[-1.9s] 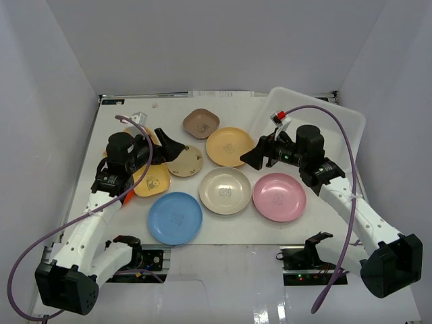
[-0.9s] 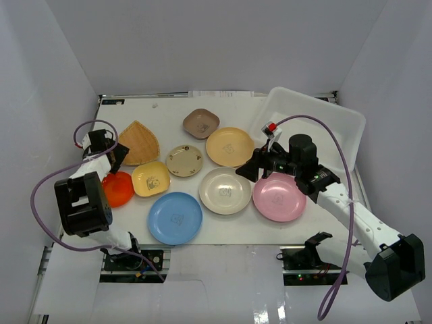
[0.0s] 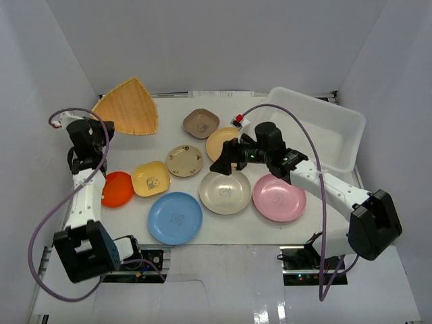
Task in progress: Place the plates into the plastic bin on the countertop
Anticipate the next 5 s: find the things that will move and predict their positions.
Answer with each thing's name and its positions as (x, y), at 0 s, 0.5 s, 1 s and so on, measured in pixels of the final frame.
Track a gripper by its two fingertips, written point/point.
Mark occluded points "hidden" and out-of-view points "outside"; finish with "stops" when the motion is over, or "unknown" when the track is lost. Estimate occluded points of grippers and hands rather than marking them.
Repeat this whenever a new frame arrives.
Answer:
woven fan-shaped plate: (128, 109) (190, 143) (253, 119) (303, 121) (294, 137) stops
pink round plate: (279, 197) (279, 197) (279, 197) (279, 197) (279, 197) (279, 197) (279, 197) (283, 204) (276, 177) (305, 129) (300, 131)
blue round plate: (175, 218) (175, 218) (175, 218) (175, 218) (175, 218) (175, 218) (175, 218) (169, 224) (170, 214) (168, 220) (158, 224)
robot's left gripper: (112, 123)/(112, 123) (170, 144)/(170, 144) (177, 155)/(186, 151) (186, 166)/(196, 163) (191, 178)/(204, 176) (191, 206)/(205, 209) (183, 231)/(196, 234) (185, 236)/(185, 236) (186, 229)/(196, 231) (178, 221)/(199, 227) (179, 233)/(184, 234)
robot's right gripper: (210, 167)/(222, 159) (200, 138)/(213, 135) (266, 115)/(267, 116) (314, 129)/(315, 130) (305, 129)/(320, 141) (260, 159)/(273, 159) (255, 210)/(268, 206) (260, 213)/(261, 213) (250, 181)/(250, 181) (282, 125)/(282, 125) (277, 128)/(288, 126)

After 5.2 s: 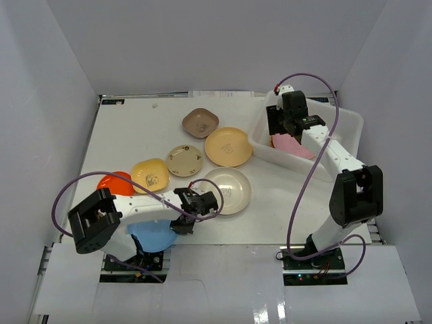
cream round plate: (225, 190) (225, 191) (226, 194) (260, 154) (303, 132) (296, 136) stops
blue round plate: (154, 225) (173, 209) (209, 152) (243, 108) (283, 96) (301, 111) (306, 128) (306, 141) stops
robot's left gripper: (179, 232)/(179, 232) (197, 209)/(197, 209) (228, 164)/(228, 164) (268, 122)/(268, 122) (303, 115)/(303, 115) (316, 128)/(316, 128) (304, 133)/(320, 147) (288, 98)/(310, 114) (170, 159)/(191, 158) (156, 182)/(177, 178) (154, 186)/(174, 177)
robot's right gripper: (271, 128)/(286, 125) (249, 174)/(264, 172) (249, 189)/(250, 189) (283, 160)/(283, 160) (326, 143)/(326, 143) (345, 125)/(356, 140) (360, 116)/(370, 132) (330, 95)/(345, 102) (219, 162)/(228, 152) (218, 171)/(224, 162) (220, 164)/(220, 164)

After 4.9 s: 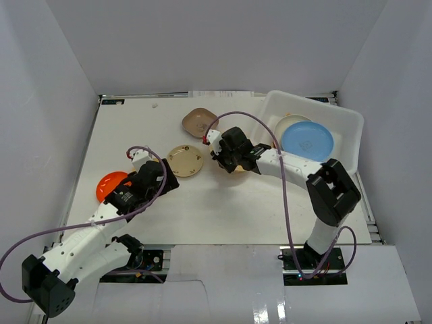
yellow round plate: (233, 151) (220, 110) (315, 121) (307, 140) stops
yellow square plate: (150, 176) (150, 176) (150, 176) (150, 176) (150, 176) (150, 176) (150, 176) (149, 176) (153, 170) (208, 118) (275, 132)
brown square plate: (200, 123) (200, 123) (200, 123) (200, 123) (200, 123) (200, 119) (178, 100) (178, 122) (178, 119) (190, 119) (240, 129)
robot's left gripper: (154, 186)/(174, 178) (157, 174)/(177, 166) (175, 164)/(195, 160) (177, 144)/(194, 136) (181, 128)/(192, 120) (186, 124)/(186, 124) (159, 100)/(159, 100) (159, 123)/(159, 123) (156, 115)/(156, 115) (169, 113)/(169, 113) (230, 127)/(230, 127)
robot's right gripper: (220, 165)/(221, 164) (217, 128)/(217, 128) (291, 127)/(291, 127) (267, 128)/(284, 126) (228, 164)/(236, 161) (196, 182)/(209, 180) (164, 177)/(176, 176) (164, 176)/(169, 176) (169, 175)/(169, 175) (242, 118)/(242, 118) (321, 140)/(321, 140)

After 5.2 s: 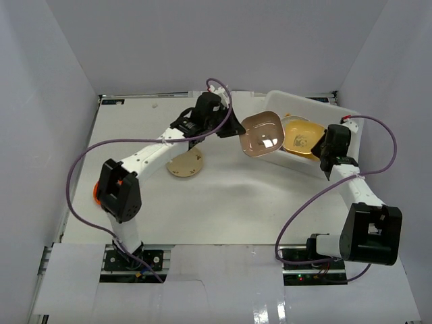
brown square plate: (261, 134) (286, 127) (304, 134) (304, 138) stops
small beige patterned plate: (184, 161) (184, 161) (184, 161) (184, 161) (184, 161) (184, 161) (182, 159) (192, 145) (212, 120) (249, 114) (300, 135)
small orange plate: (113, 190) (113, 190) (113, 190) (113, 190) (113, 190) (113, 190) (112, 188) (120, 184) (134, 177) (158, 162) (206, 137)
robot's left gripper: (245, 131)/(245, 131) (273, 119)/(273, 119) (287, 134)/(287, 134) (259, 112)/(273, 107) (152, 145)/(165, 137) (127, 203)/(138, 184) (123, 212)/(126, 191) (119, 201)/(118, 194) (123, 195)/(123, 195) (139, 173)/(139, 173) (186, 149)/(186, 149)
robot's right gripper: (317, 146)/(319, 147) (337, 118)/(345, 125) (326, 108)/(334, 114) (292, 115)/(301, 117) (203, 157)/(212, 154) (196, 173)/(209, 175) (191, 162)/(198, 167) (196, 163)/(196, 163) (195, 145)/(195, 145) (289, 113)/(289, 113) (316, 145)/(316, 145)

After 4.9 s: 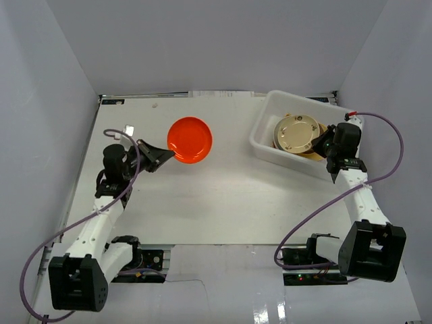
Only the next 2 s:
small beige patterned plate: (298, 134) (306, 140) stops
small orange plate: (190, 140) (253, 130) (287, 136) (302, 138) (301, 138)
robot's left gripper: (173, 152)/(173, 152) (236, 135)/(236, 135) (269, 140)/(269, 140) (281, 141)/(296, 134) (256, 94)/(276, 96)
robot's right gripper: (314, 141)/(314, 141) (315, 142)/(326, 149) (348, 107)/(362, 118) (326, 108)/(342, 118) (316, 101)/(332, 103)

